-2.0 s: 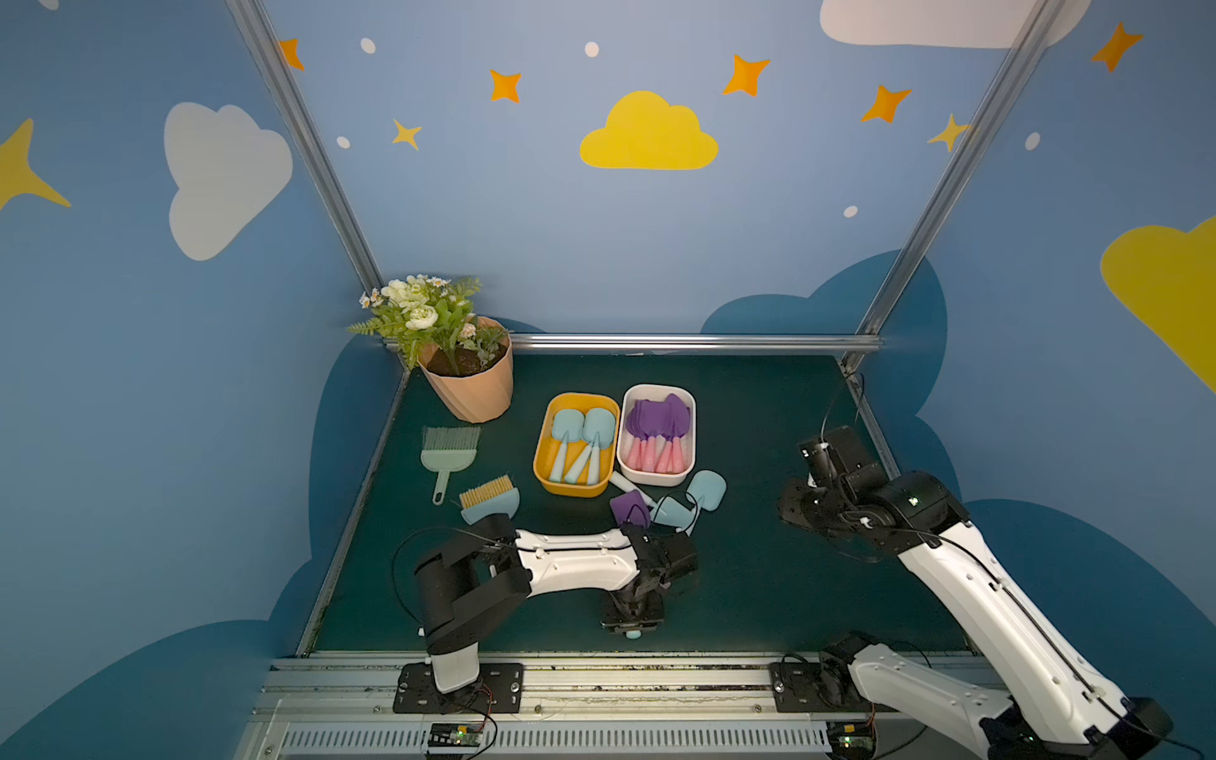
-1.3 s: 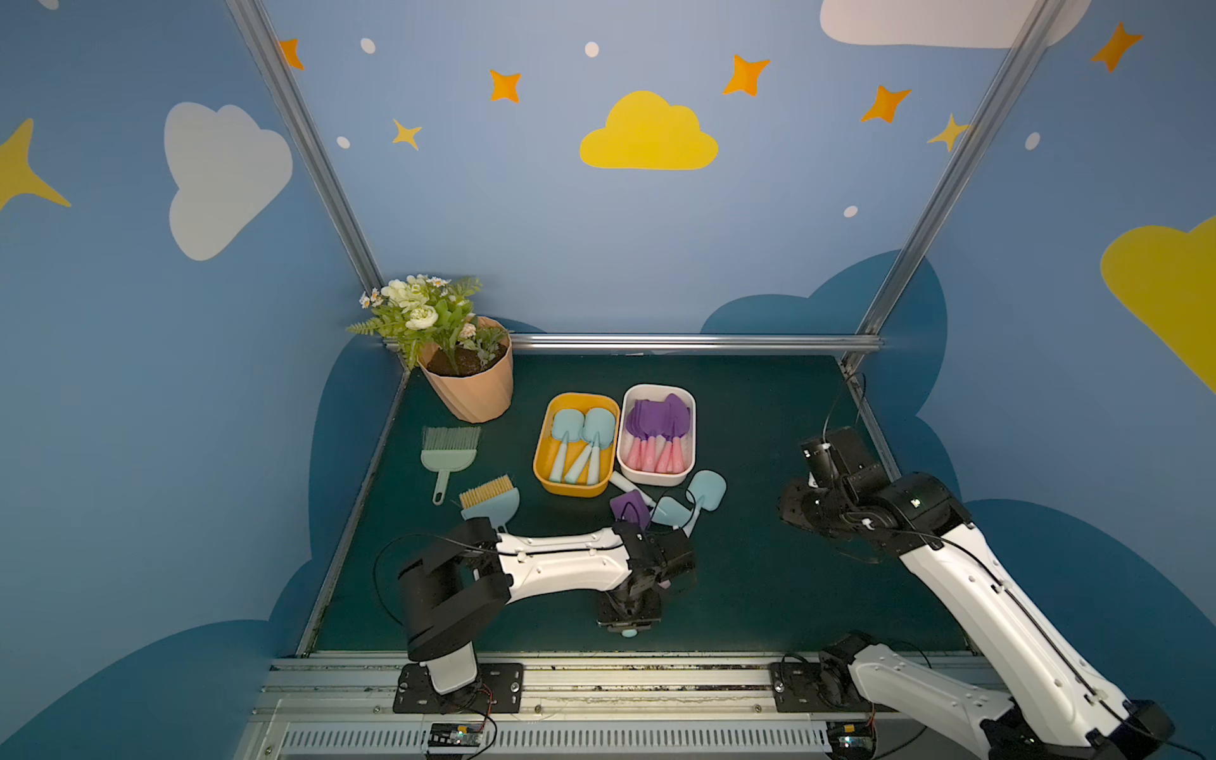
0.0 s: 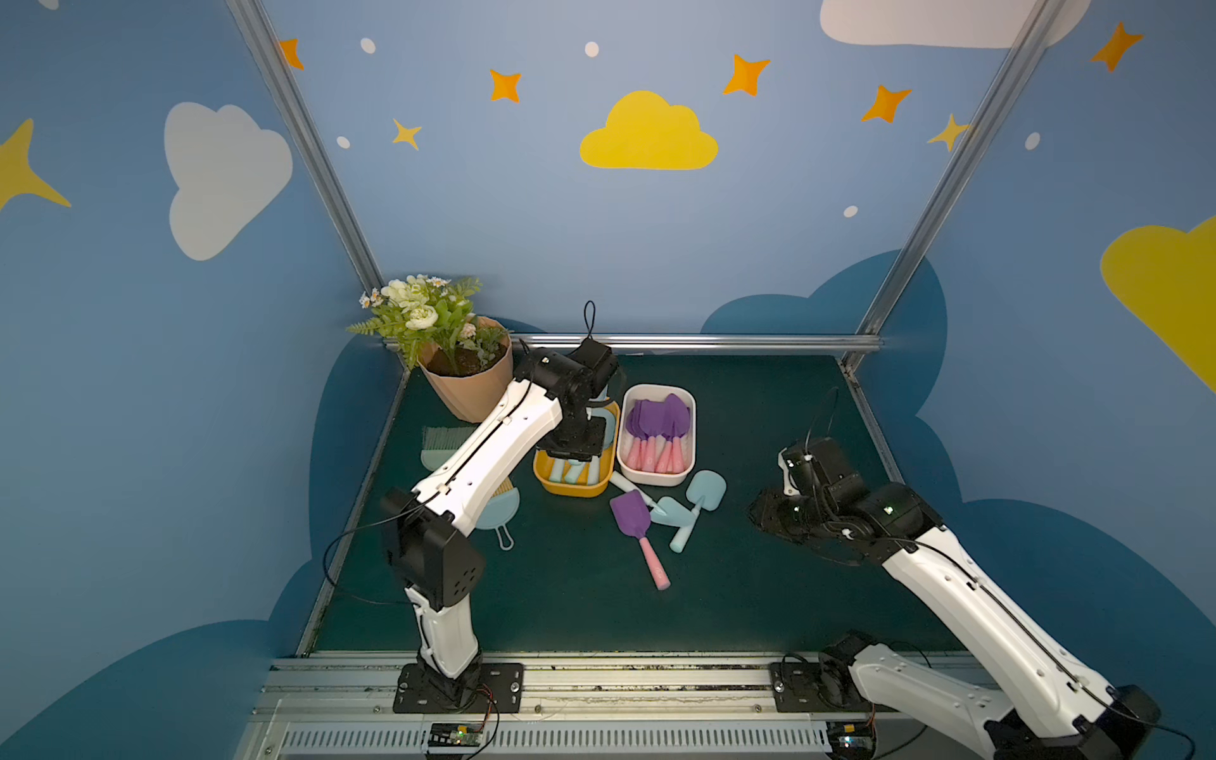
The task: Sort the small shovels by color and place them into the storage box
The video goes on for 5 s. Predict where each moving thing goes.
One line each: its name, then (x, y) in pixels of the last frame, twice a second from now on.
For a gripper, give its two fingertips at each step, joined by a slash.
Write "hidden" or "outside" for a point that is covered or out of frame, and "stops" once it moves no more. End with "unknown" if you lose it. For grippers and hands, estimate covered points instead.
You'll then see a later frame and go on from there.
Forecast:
light blue round shovel: (583, 418) (580, 426) (574, 431) (568, 437) stops
robot's left gripper: (574, 453)/(577, 453) (566, 460)/(569, 461) (555, 468)/(558, 468) (553, 474)/(556, 474) (554, 478)/(557, 478) (554, 474)/(557, 475) (552, 476)/(559, 477) (550, 474)/(561, 476) (549, 471)/(564, 473) (553, 466)/(572, 468) (558, 443)/(579, 446)

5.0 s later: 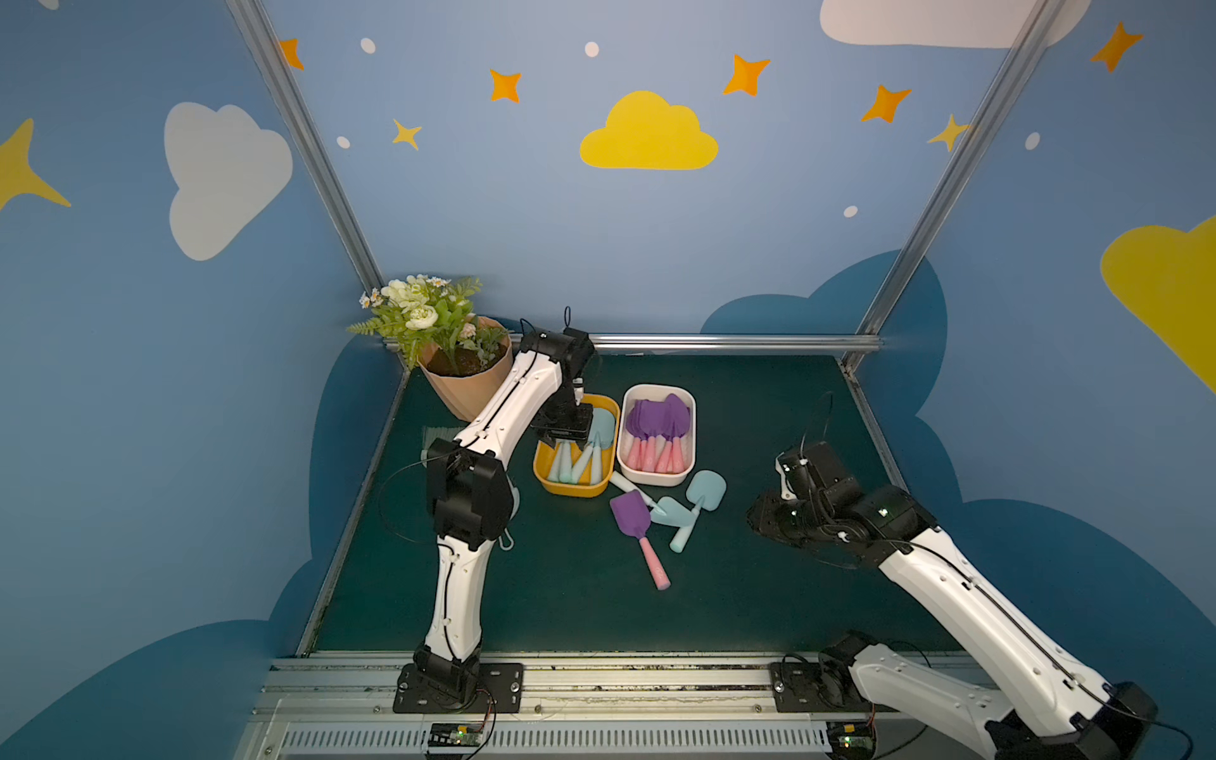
robot's left gripper: (558, 444)/(579, 446) (547, 457)/(571, 458) (514, 511)/(541, 509) (503, 531)/(531, 526) (504, 533)/(533, 527) (504, 535)/(537, 527) stops
robot's right gripper: (746, 515)/(765, 522) (734, 524)/(752, 529) (680, 548)/(698, 547) (643, 572)/(661, 568) (648, 583)/(667, 578) (652, 575)/(671, 569) (653, 576)/(672, 571) (652, 578)/(666, 574) (652, 581)/(662, 578) (643, 594)/(652, 590) (636, 573)/(645, 569)

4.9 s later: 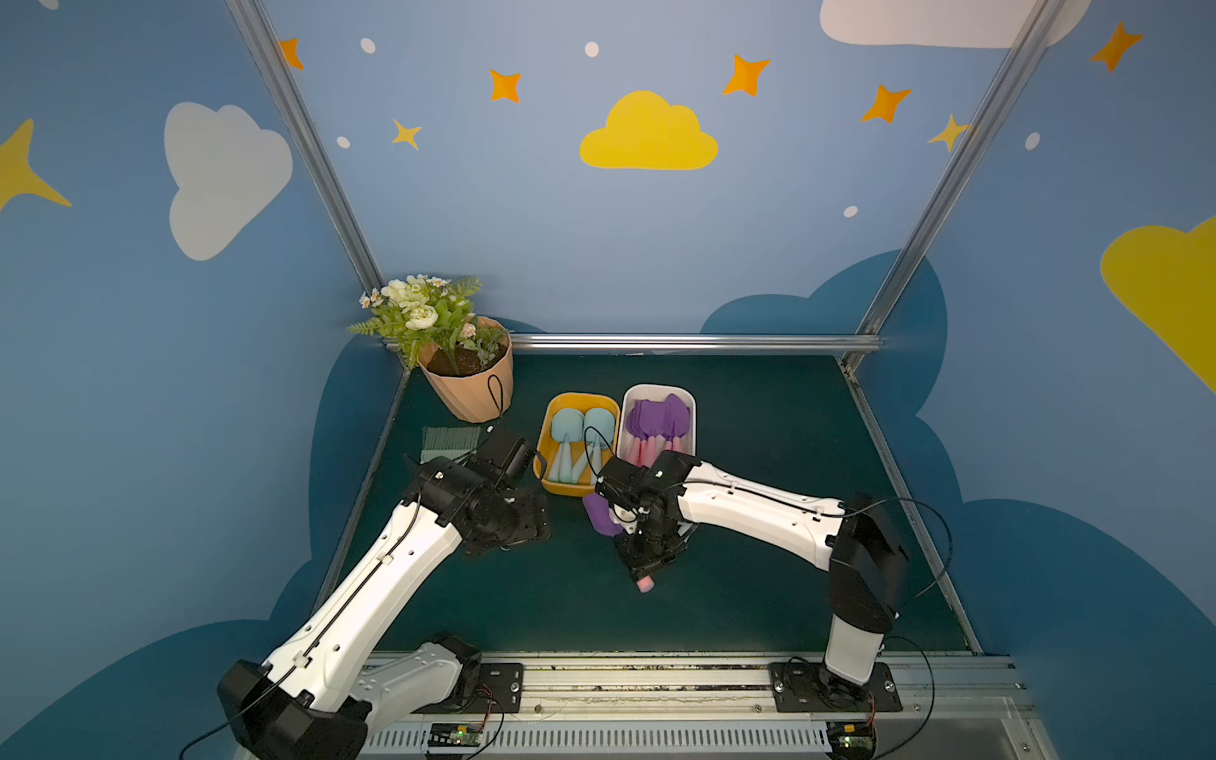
purple shovel with pink handle: (617, 536) (648, 465) (667, 416) (673, 414) (671, 421) (671, 426) stops
robot's right gripper: (634, 579)/(644, 575) (656, 510)/(665, 510) (664, 454)/(673, 455) (671, 446)/(679, 448) (668, 454)/(676, 456) (667, 455)/(675, 456) (667, 459)/(675, 460) (668, 460)/(676, 461) (667, 459)/(679, 462) (667, 445)/(682, 448) (691, 415)/(707, 418)

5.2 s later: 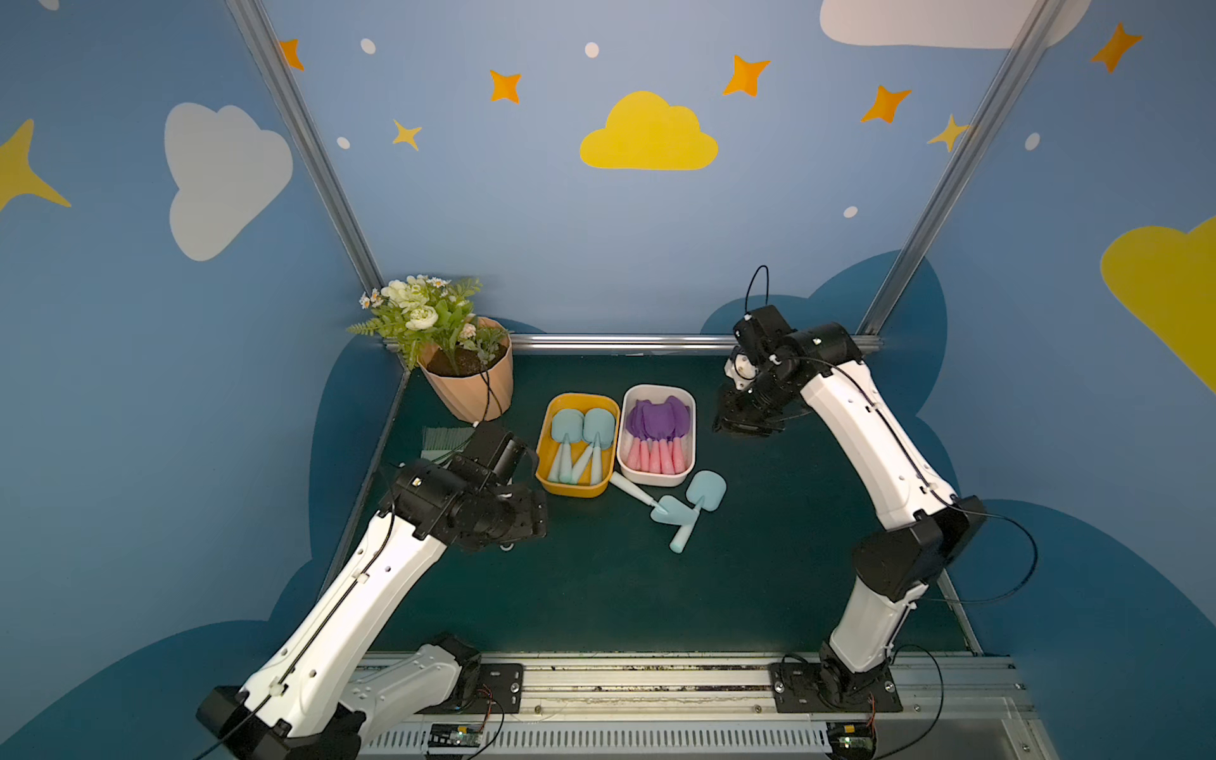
robot's left gripper: (499, 528)/(545, 519) (584, 528)/(625, 534) (656, 536)/(692, 549) (656, 532)/(691, 548) (623, 500)/(648, 523) (627, 487)/(644, 515) (626, 480)/(640, 511) (618, 477)/(630, 508) (619, 473)/(631, 505) (632, 462)/(643, 496) (628, 463)/(638, 496)
robot's right gripper: (714, 431)/(731, 434) (761, 493)/(780, 497) (802, 496)/(821, 502) (804, 499)/(823, 506) (801, 495)/(820, 501) stops

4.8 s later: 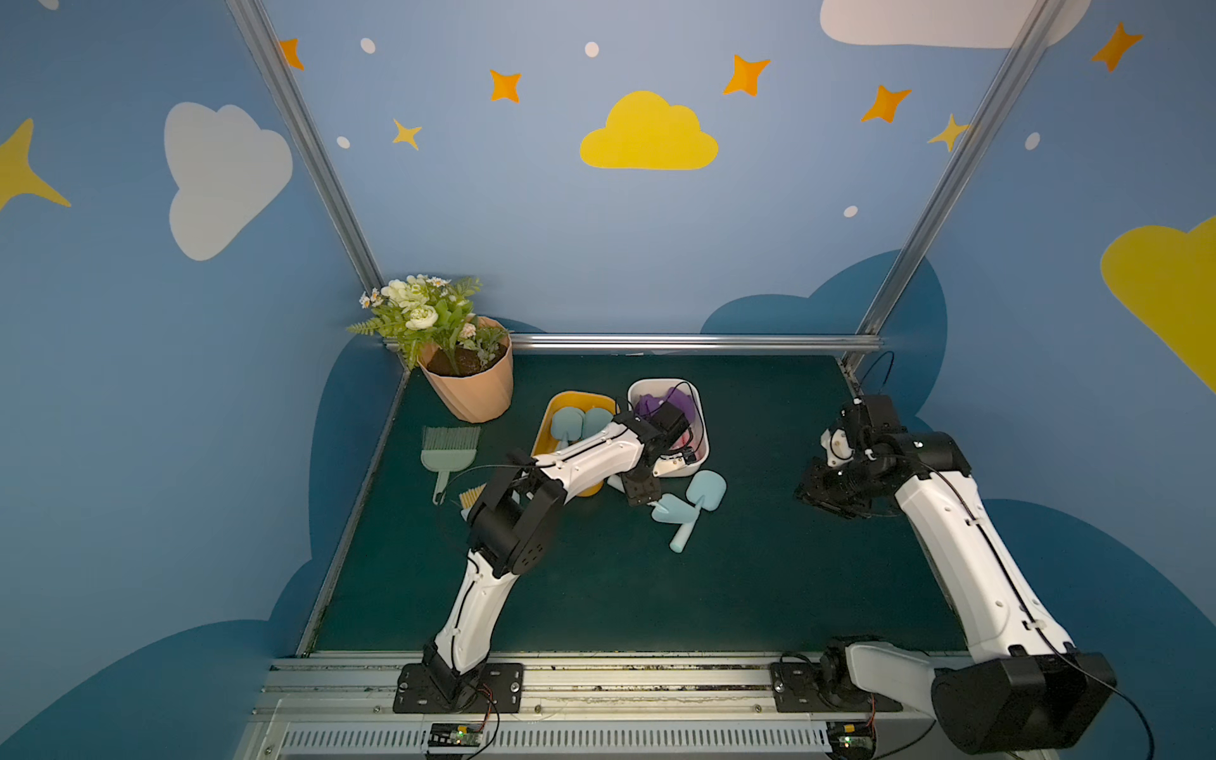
light blue shovel: (654, 500) (655, 500) (656, 500) (656, 500) (656, 503) (657, 505) (659, 505) (659, 504) (659, 505) (645, 481) (608, 403)
robot's left gripper: (629, 460)/(640, 494) (624, 472)/(635, 505) (624, 480)/(634, 507) (623, 487)/(632, 513) (620, 498)/(628, 518) (617, 510)/(621, 523) (613, 517)/(614, 521) (613, 518)/(614, 521) (612, 515)/(613, 517) (603, 512)/(605, 515) (581, 438)/(584, 439)

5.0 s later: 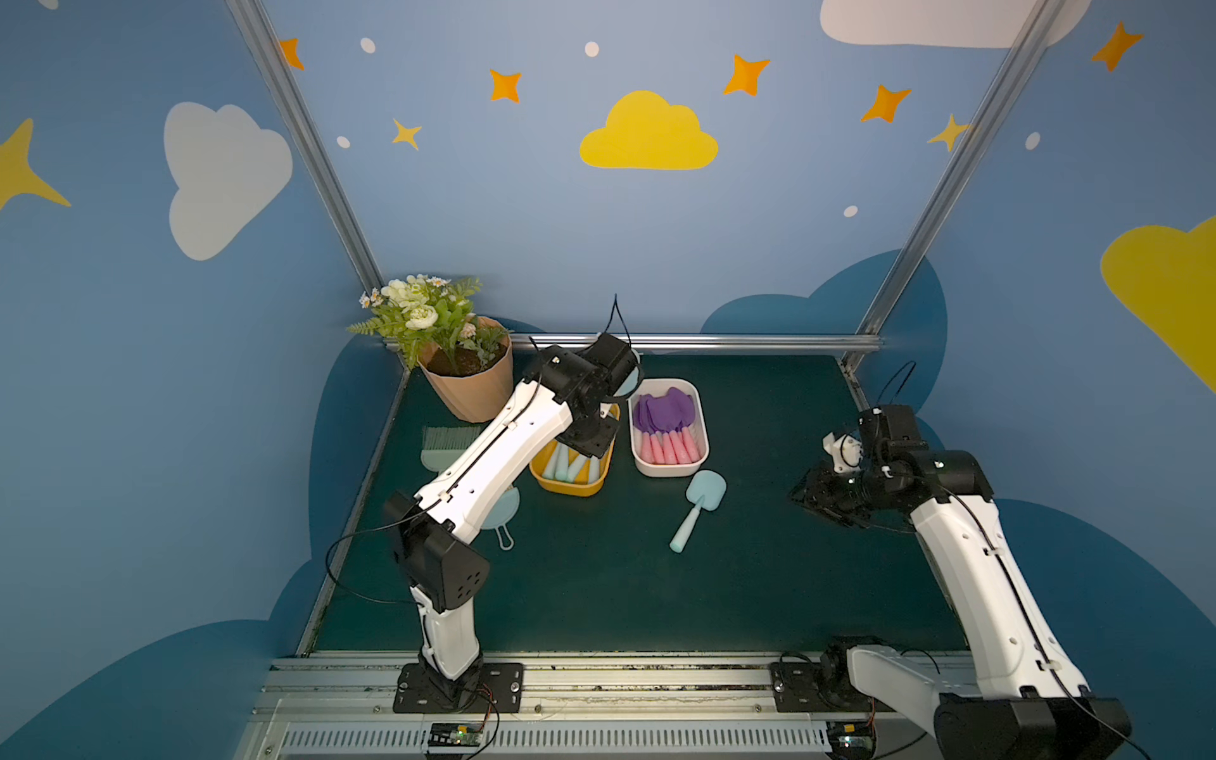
light blue shovel: (608, 403) (601, 413) (595, 424) (593, 435) stops
robot's left gripper: (581, 438)/(584, 439) (572, 447)/(575, 448) (574, 458)/(577, 459) (571, 469)/(574, 470) (573, 476)/(575, 477) (577, 474)/(579, 475) (577, 478)/(579, 479) (574, 478)/(581, 480) (574, 477)/(582, 480) (576, 454)/(591, 460) (566, 432)/(585, 438)

